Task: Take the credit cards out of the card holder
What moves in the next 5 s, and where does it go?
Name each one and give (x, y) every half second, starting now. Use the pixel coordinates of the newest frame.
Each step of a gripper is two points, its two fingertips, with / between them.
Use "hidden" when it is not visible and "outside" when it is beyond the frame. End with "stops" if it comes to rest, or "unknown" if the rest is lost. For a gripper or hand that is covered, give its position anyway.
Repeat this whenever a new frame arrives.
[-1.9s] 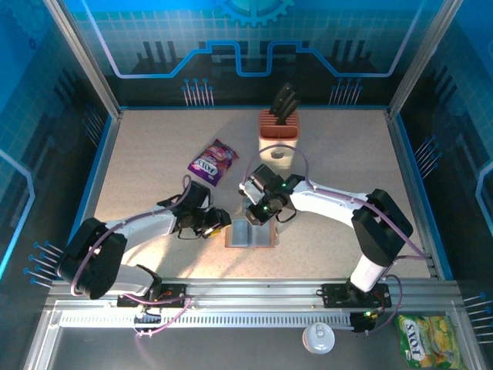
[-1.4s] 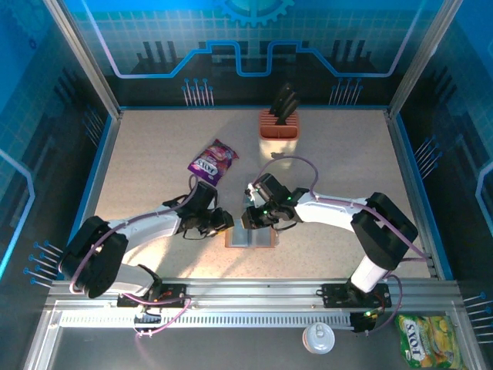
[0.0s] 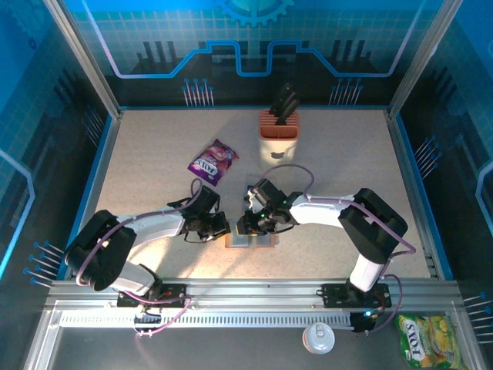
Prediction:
robot's left gripper: (227, 233)/(228, 233) (227, 233)/(228, 233) (227, 234)/(228, 233) (226, 228)/(229, 227) (232, 229)/(238, 226) (234, 233)/(241, 229) (237, 232)/(242, 229) (239, 232)/(243, 229) (242, 228)/(247, 226) (252, 229)/(260, 225) (261, 227)/(270, 223)
robot's right gripper: (239, 233)/(245, 233) (240, 234)/(246, 235) (244, 235)/(251, 236) (245, 236)/(251, 237) (247, 236)/(251, 237) (247, 236)/(251, 237) (247, 236)/(251, 237) (247, 233)/(251, 234) (258, 223)/(263, 224) (268, 224)/(274, 225) (271, 228)/(278, 229)

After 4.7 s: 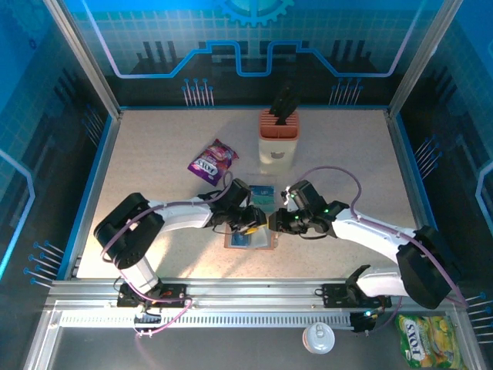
robot's left gripper: (257, 229)/(265, 224) (262, 227)/(271, 222) (259, 226)/(268, 221) (242, 224)/(250, 219) (228, 226)/(233, 222) (231, 226)/(233, 225) (229, 232)/(231, 230) stops
robot's right gripper: (269, 225)/(276, 226) (272, 228)/(278, 229) (268, 231)/(274, 232) (253, 228)/(260, 229) (242, 229)/(249, 229) (241, 230)/(247, 231) (241, 232)/(248, 233) (240, 232)/(246, 233) (240, 233)/(246, 234) (244, 236)/(250, 237) (246, 235)/(252, 236)

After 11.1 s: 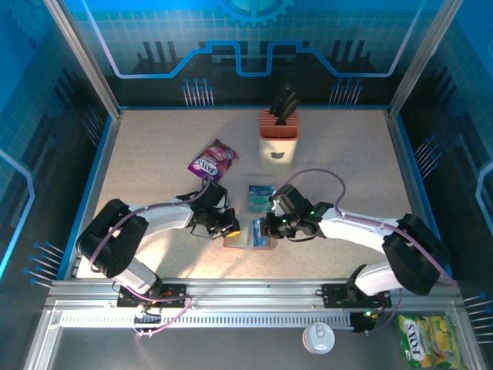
blue credit card: (260, 233) (268, 222) (271, 211) (270, 200) (267, 194) (264, 192) stops
robot's left gripper: (238, 232)/(239, 232) (239, 229)/(240, 229) (236, 233)/(236, 233) (232, 232)/(234, 231) (230, 230)/(232, 229) (228, 230)/(230, 229) (227, 230)/(229, 229) (223, 237)/(225, 236) stops
robot's right gripper: (261, 232)/(262, 232) (272, 225)/(272, 225) (273, 204)/(273, 203) (267, 198)/(267, 197) (264, 186)/(265, 186) (267, 188)/(268, 185) (269, 186)/(270, 183) (261, 197)/(263, 194) (247, 215)/(250, 212) (239, 228)/(241, 228) (237, 233)/(242, 233)

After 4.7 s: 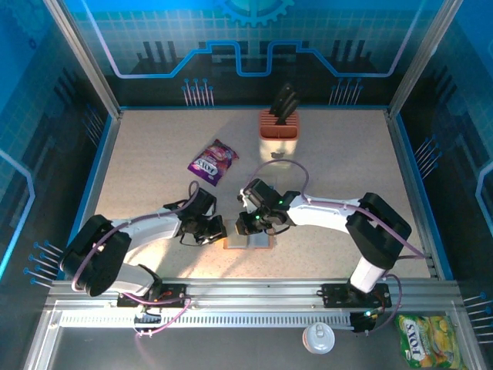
robot's left gripper: (224, 237)/(225, 237) (225, 236)/(226, 236) (226, 236)/(227, 236) (226, 236)/(227, 236) (224, 238)/(225, 237) (221, 237)/(225, 236) (229, 235)/(235, 232) (235, 236)/(240, 233) (237, 236)/(240, 234) (242, 234)/(245, 232) (252, 233)/(256, 232)
robot's right gripper: (239, 231)/(241, 230) (237, 234)/(242, 234) (237, 235)/(245, 235) (241, 235)/(249, 235) (244, 237)/(251, 237) (246, 238)/(252, 238) (245, 239)/(250, 238) (245, 238)/(250, 238) (245, 238)/(250, 238) (249, 228)/(255, 228) (258, 225)/(264, 225)

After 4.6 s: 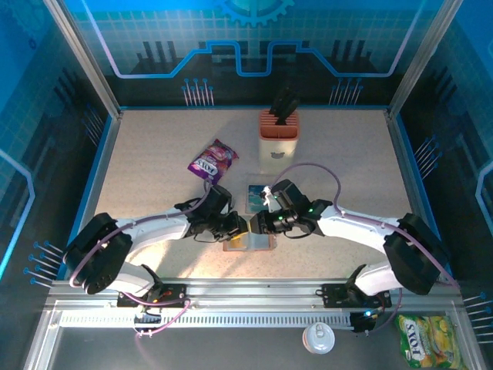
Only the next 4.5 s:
robot's left gripper: (243, 233)/(247, 232) (254, 233)/(258, 231) (258, 231)/(265, 228) (246, 231)/(256, 228) (237, 228)/(248, 225) (229, 229)/(240, 224) (223, 232)/(232, 228) (228, 233)/(230, 231) (227, 236)/(228, 235) (228, 236)/(229, 236)
robot's right gripper: (251, 228)/(257, 227) (259, 226)/(265, 226) (265, 225)/(272, 224) (261, 226)/(267, 226) (255, 230)/(262, 230) (250, 233)/(257, 233) (245, 232)/(252, 232) (243, 234)/(250, 234) (238, 232)/(245, 232) (239, 234)/(246, 234)

